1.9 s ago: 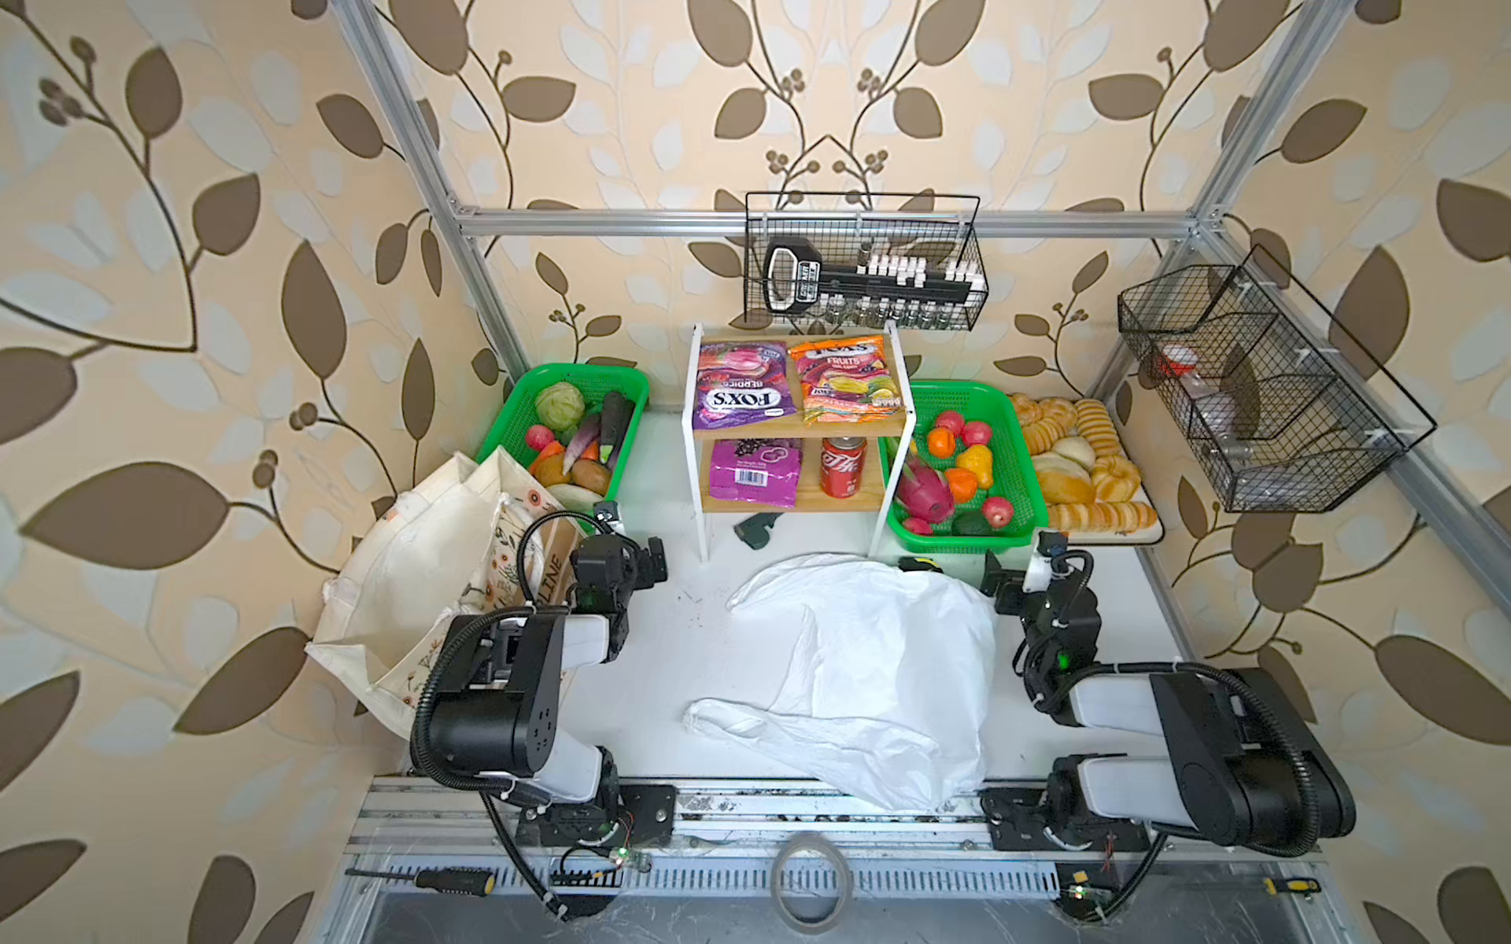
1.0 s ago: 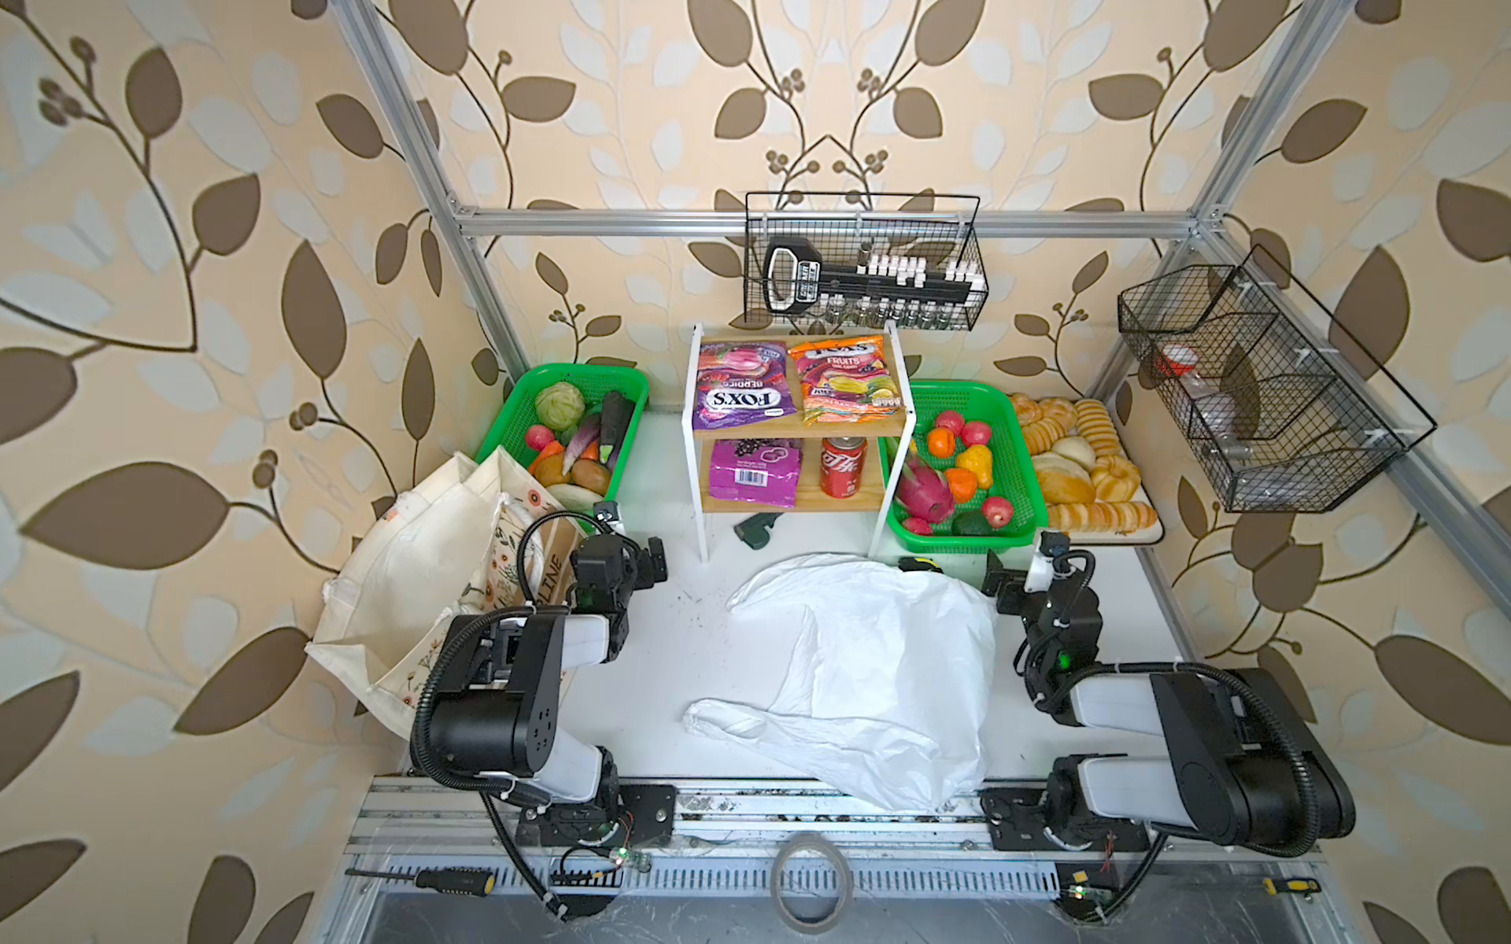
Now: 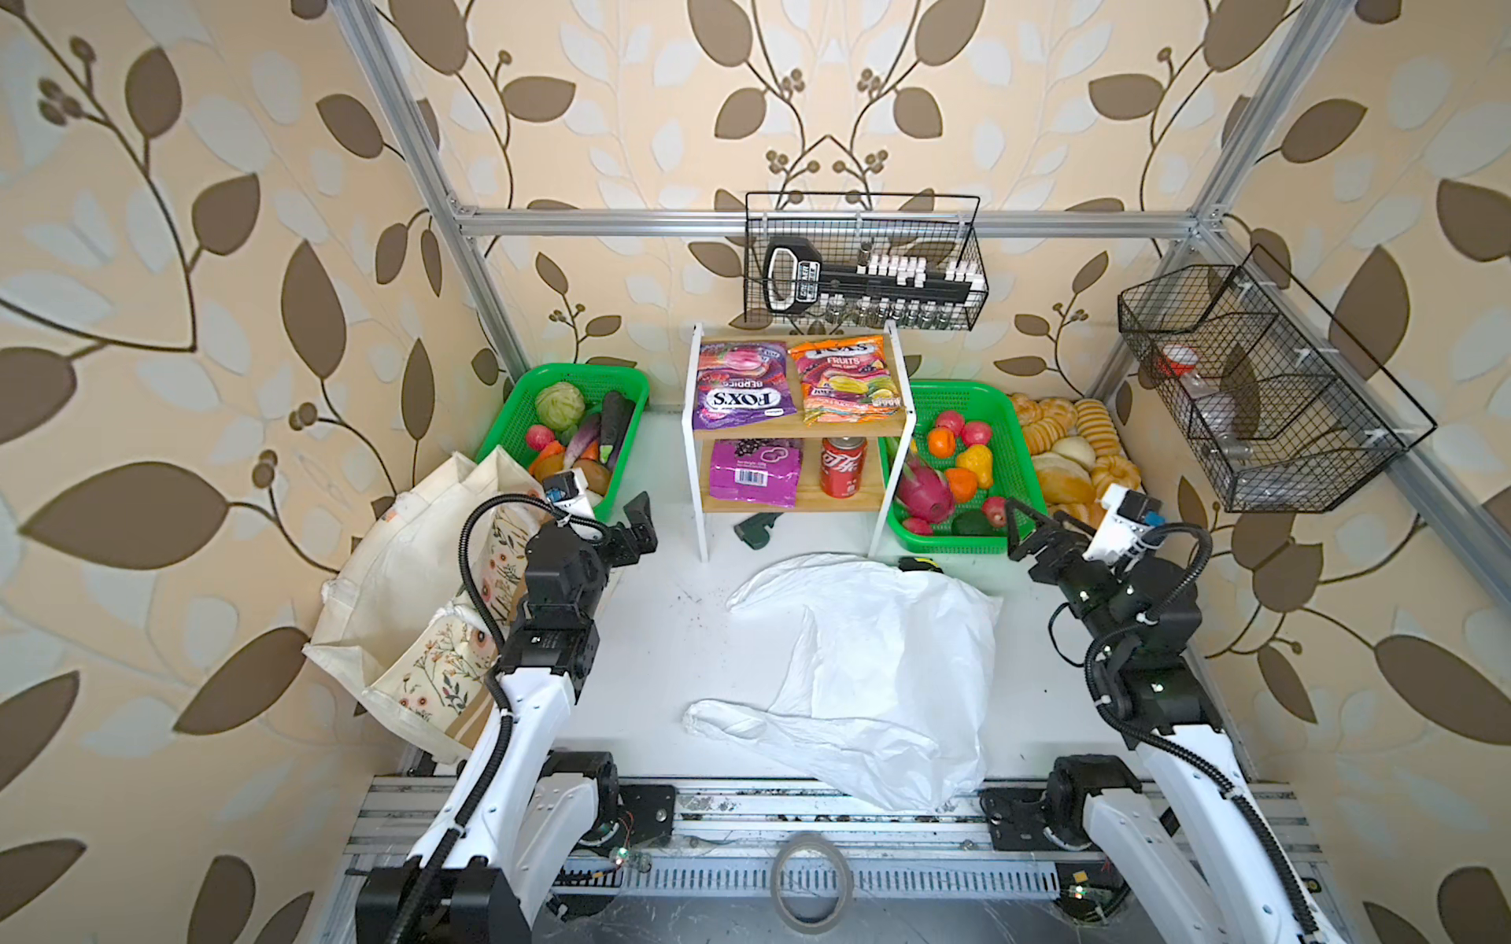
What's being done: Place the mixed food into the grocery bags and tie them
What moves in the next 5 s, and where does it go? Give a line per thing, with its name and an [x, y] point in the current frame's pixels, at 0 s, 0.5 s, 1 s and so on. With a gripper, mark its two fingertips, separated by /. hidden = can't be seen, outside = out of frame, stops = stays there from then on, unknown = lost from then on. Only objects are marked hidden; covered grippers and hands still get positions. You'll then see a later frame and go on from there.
white plastic bag: [869, 677] [877, 679] [985, 678] [1073, 670] [1088, 666] stops
robot's left gripper: [582, 507]/[643, 496] [616, 507]/[664, 492] [605, 513]/[659, 506] [547, 530]/[617, 513] [479, 565]/[558, 536] [428, 554]/[511, 530] [437, 543]/[523, 517] [645, 492]/[683, 486] [688, 457]/[709, 449] [688, 446]/[709, 437] [679, 445]/[710, 432]
robot's right gripper: [1007, 502]/[1051, 515] [841, 662]/[888, 658] [997, 606]/[1043, 648] [948, 576]/[990, 601] [1023, 600]/[1054, 645] [986, 549]/[1022, 580] [857, 541]/[892, 553] [837, 512]/[866, 524] stops

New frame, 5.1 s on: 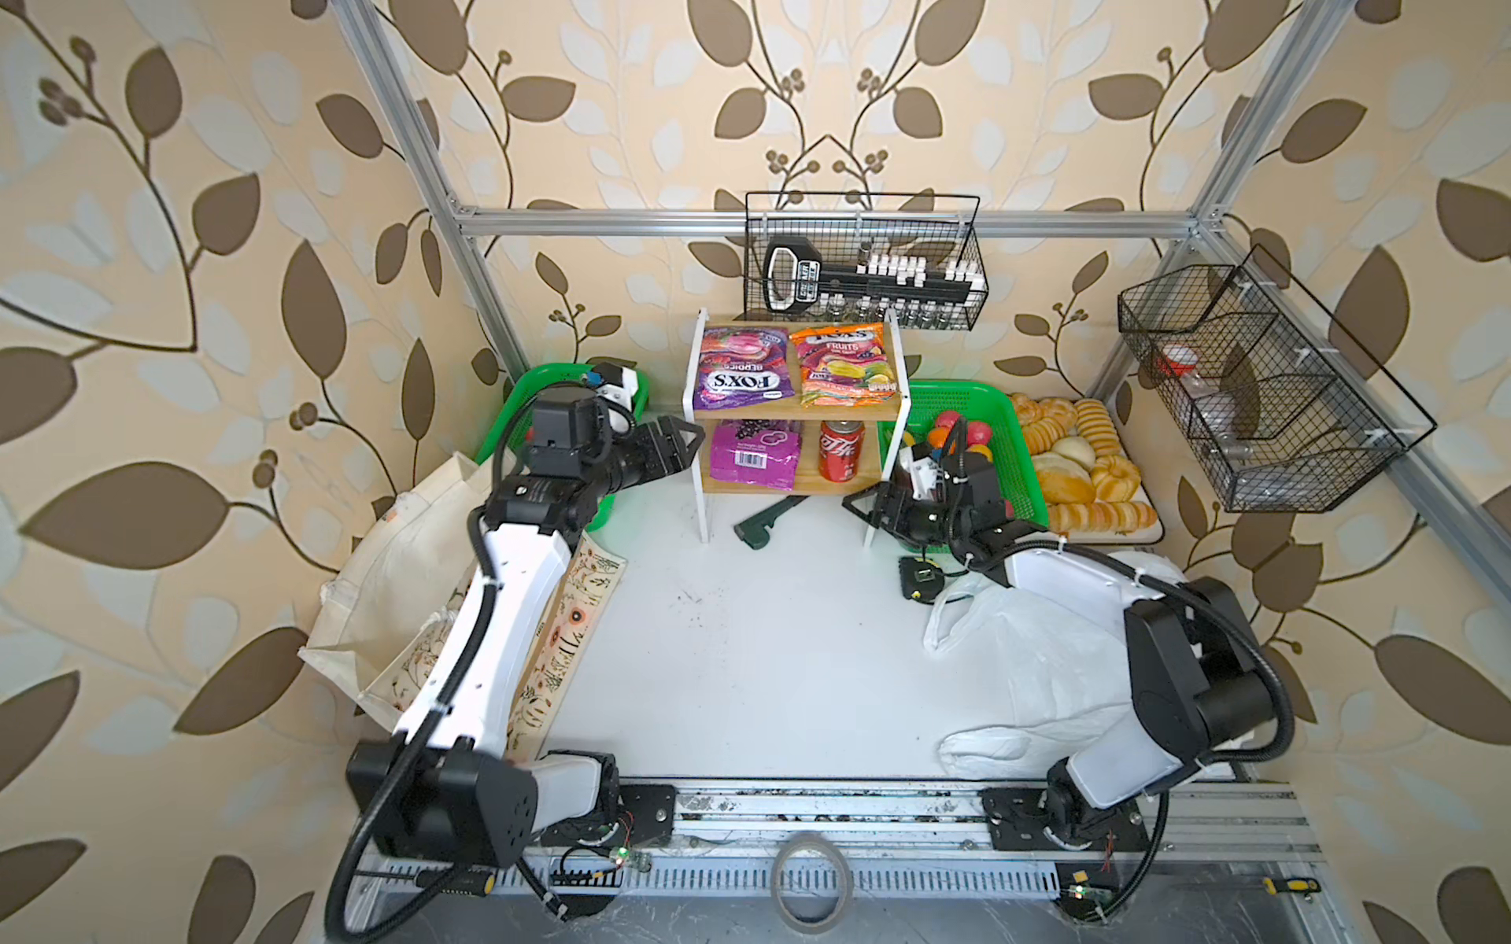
cream floral tote bag: [458, 611] [458, 611] [460, 611] [477, 607] [602, 642] [647, 621] [688, 619] [729, 617] [769, 617] [790, 615] [744, 608]
robot's left gripper: [663, 445]/[700, 432] [445, 511]/[528, 488] [437, 563]/[506, 533] [540, 553]/[542, 552] [631, 537]/[632, 535] [688, 544]/[725, 517] [537, 537]/[612, 503] [487, 584]/[569, 549] [591, 587]/[659, 560] [678, 597]/[723, 571] [637, 556]/[639, 555]
robot's right gripper: [846, 502]/[873, 517] [863, 526]/[896, 532] [863, 550]/[900, 551] [877, 553]/[914, 558] [834, 581]/[870, 586] [751, 583]/[789, 581] [683, 542]/[722, 541] [742, 576]/[744, 576] [867, 594]/[869, 594] [838, 592]/[840, 592] [793, 583]/[794, 583]

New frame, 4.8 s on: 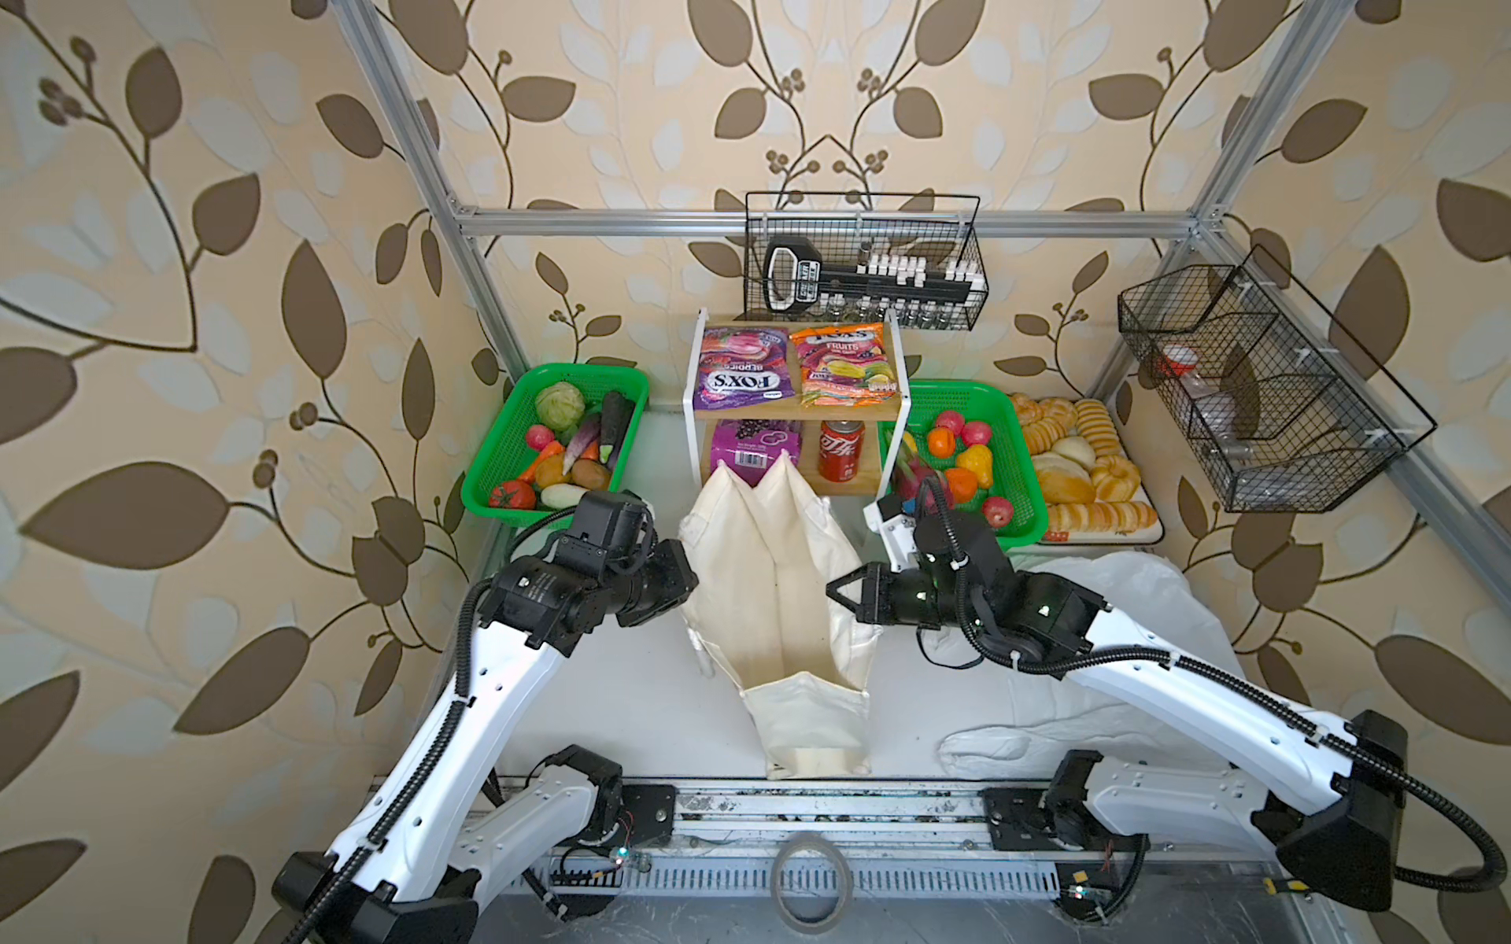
cream floral tote bag: [784, 611] [684, 603] [637, 606] stops
red cola can: [838, 448] [838, 448] [838, 448] [838, 448] [838, 448] [838, 448] [838, 448] [837, 451] [835, 454] [833, 455] [826, 476]
robot's left gripper: [691, 579]/[693, 578] [576, 574]/[578, 573] [529, 575]/[557, 565] [497, 569]/[566, 543] [496, 561]/[572, 531] [498, 554]/[581, 525] stops
robot's right gripper: [827, 591]/[829, 591] [735, 578]/[737, 578] [701, 558]/[729, 553] [812, 534]/[845, 518] [817, 497]/[855, 485] [821, 466]/[866, 459] [816, 462]/[860, 456] [813, 456]/[856, 450] [815, 465]/[851, 458] stops

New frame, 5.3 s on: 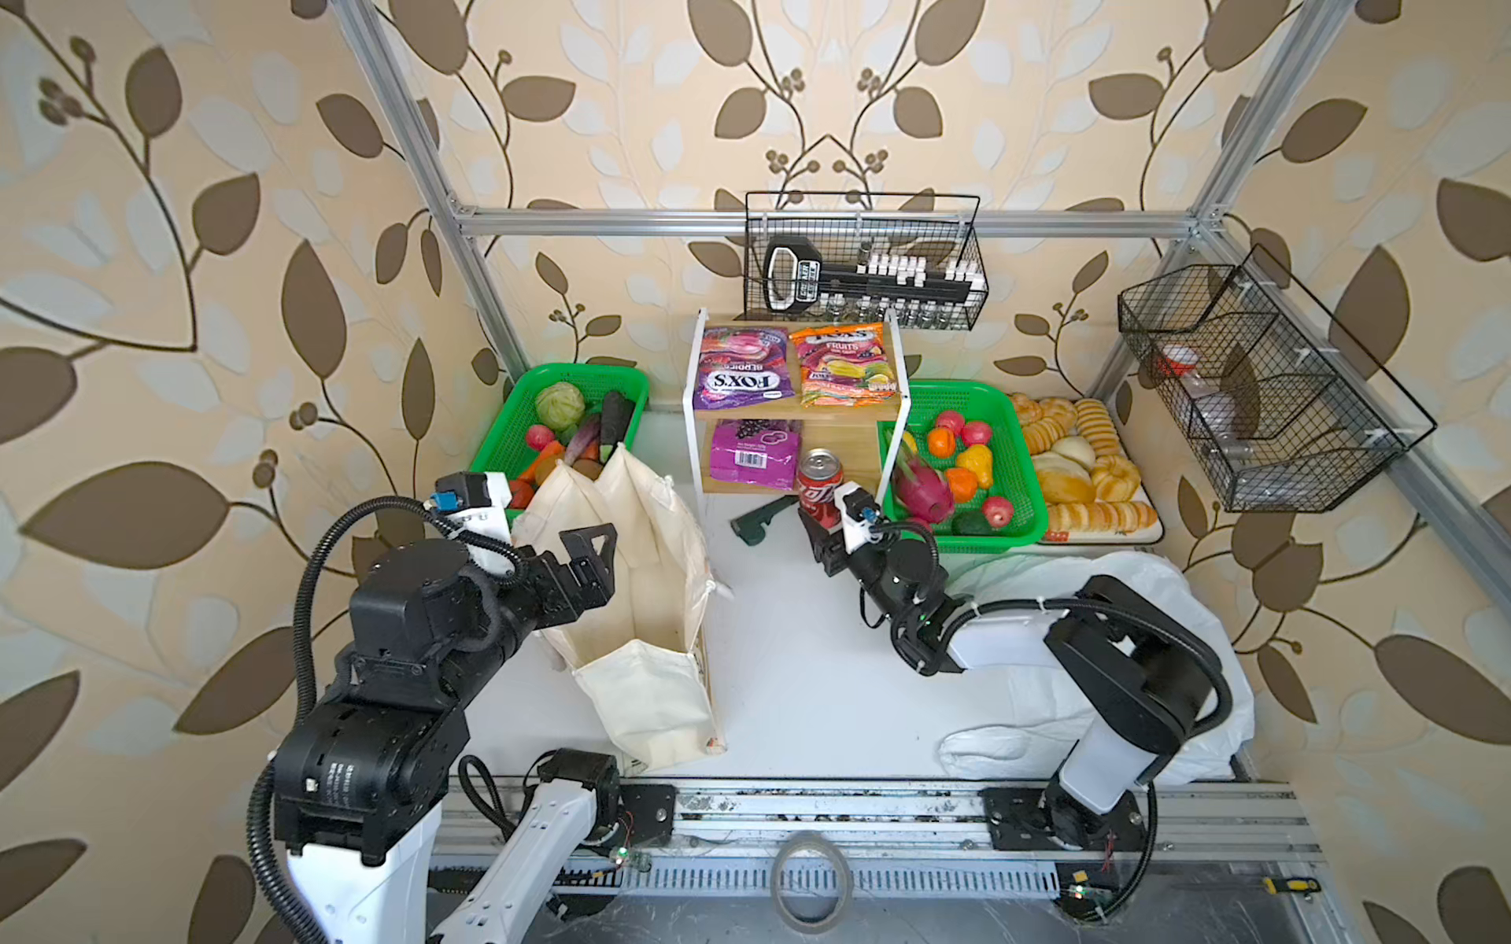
red cola can: [822, 489] [792, 520] [759, 556] [755, 569] [753, 572] [751, 576] [739, 564] [666, 535] [601, 534] [608, 558] [629, 561]
robot's left gripper: [540, 547]/[615, 528] [643, 517]/[693, 501] [693, 521]/[752, 523] [722, 538]/[773, 549] [724, 549]/[769, 560] [724, 553]/[765, 565] [702, 538]/[745, 549] [612, 503]/[665, 509] [560, 507]/[617, 507] [589, 543]/[635, 535] [603, 549]/[645, 537]
robot's right gripper: [802, 509]/[835, 490] [776, 559]/[795, 523] [754, 594]/[765, 552] [752, 604]/[761, 560] [750, 607]/[759, 563] [749, 609]/[758, 564] [746, 593]/[760, 536] [746, 550]/[769, 508] [664, 551]/[702, 526] [669, 553]/[685, 547] [672, 559]/[681, 556]

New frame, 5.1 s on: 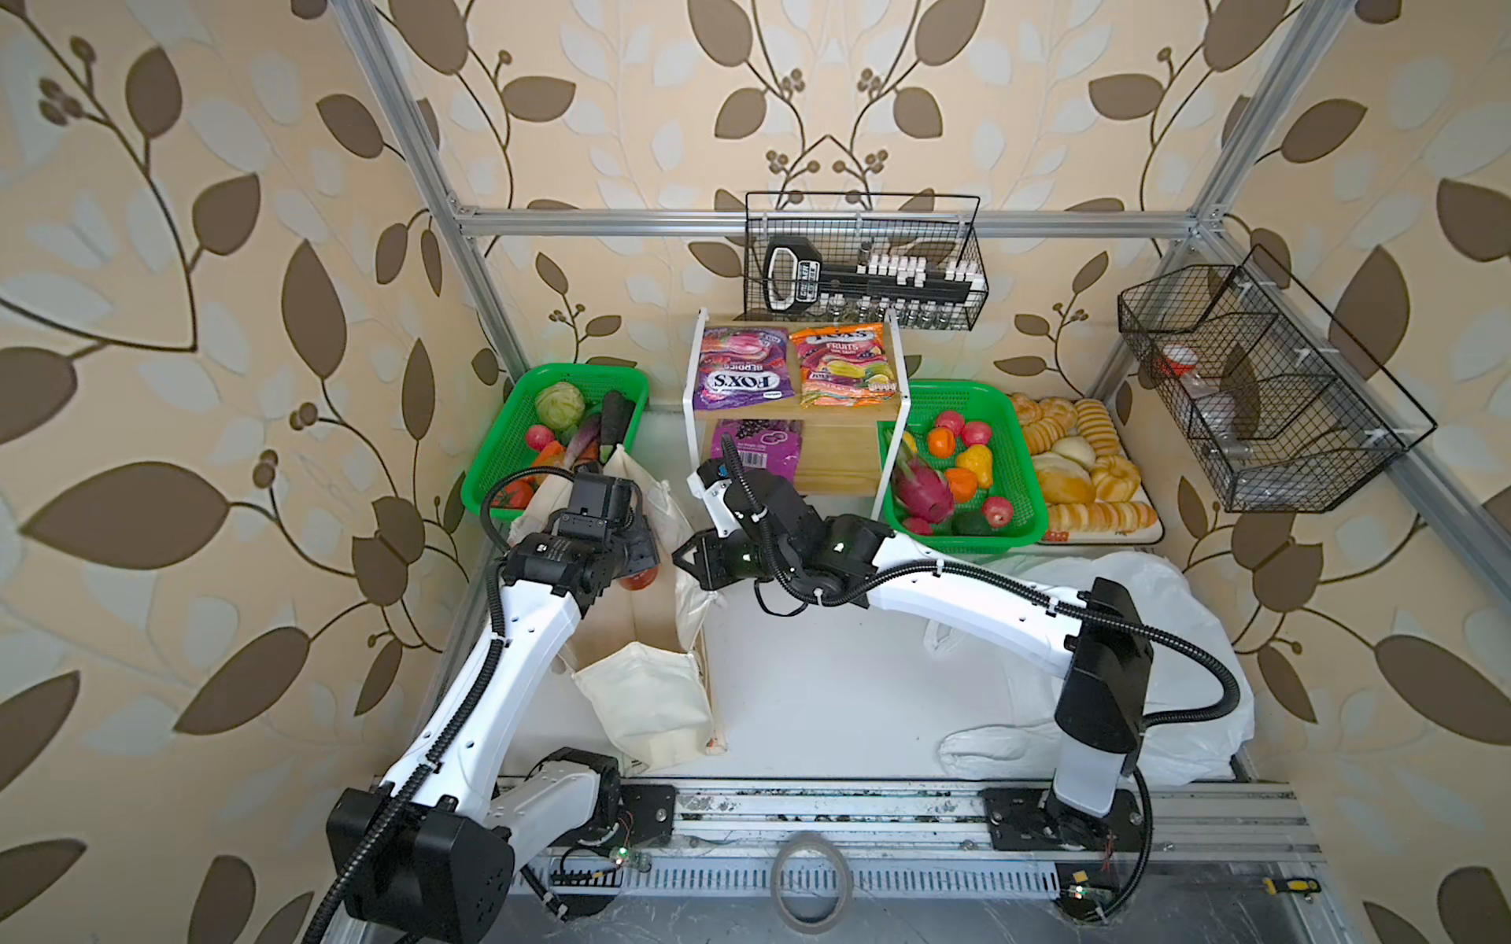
robot's left gripper: [602, 552]/[643, 539] [609, 546]/[649, 535] [614, 569]/[653, 559] [614, 562]/[653, 551] [617, 570]/[654, 558] [620, 572]/[658, 561] [614, 558]/[664, 544] [592, 542]/[656, 523] [566, 517]/[635, 495] [544, 535]/[617, 511] [546, 545]/[618, 520]
robot's right gripper: [674, 558]/[683, 555] [677, 551]/[686, 549] [679, 552]/[687, 550] [684, 551]/[692, 549] [679, 553]/[696, 550] [691, 531]/[719, 525] [790, 510]/[819, 509] [798, 501]/[821, 510] [789, 470]/[812, 482] [784, 447]/[804, 458] [812, 473]/[813, 473]

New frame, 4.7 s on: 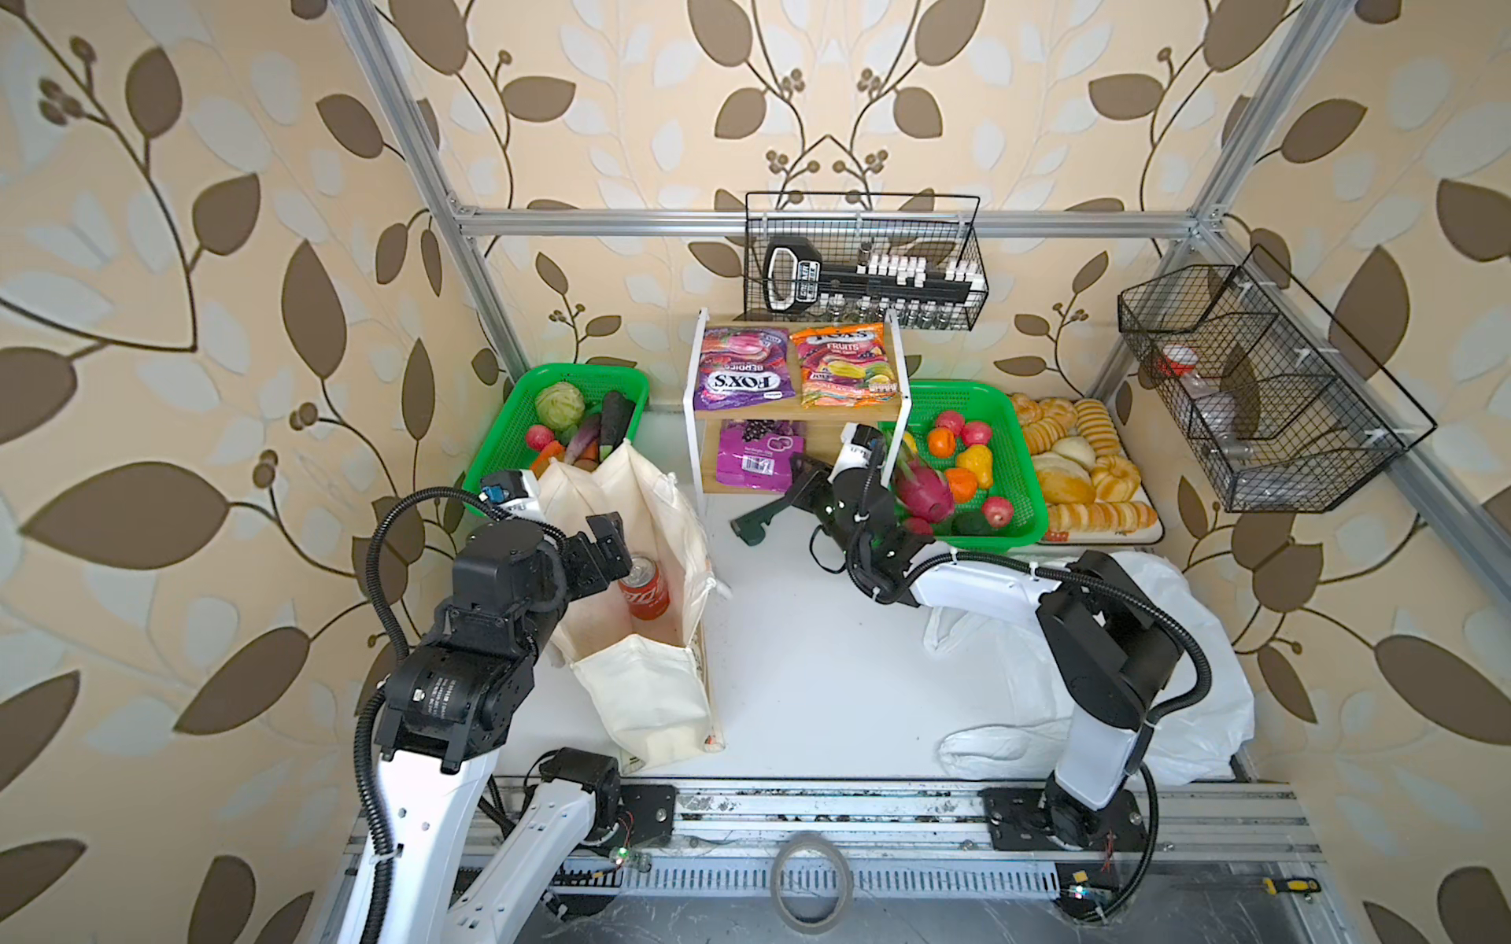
purple grape candy pouch: [760, 451] [776, 464] [772, 465] [769, 469] [768, 500] [771, 565] [774, 630] [774, 630] [779, 626] [828, 640] [852, 649]
robot's left gripper: [546, 542]/[618, 518] [544, 548]/[616, 523] [544, 548]/[616, 524] [544, 554]/[616, 529] [543, 564]/[614, 537] [542, 566]/[613, 538] [543, 566]/[614, 538] [529, 562]/[602, 532] [516, 579]/[592, 550] stops
robot's right gripper: [795, 455]/[798, 457] [807, 476]/[820, 481] [789, 463]/[820, 476] [793, 467]/[795, 468] [800, 485]/[801, 485] [787, 490]/[806, 503] [783, 534]/[815, 546] [794, 615]/[839, 630] [811, 618]/[813, 619] [859, 603]/[861, 603] [856, 617]/[890, 618]

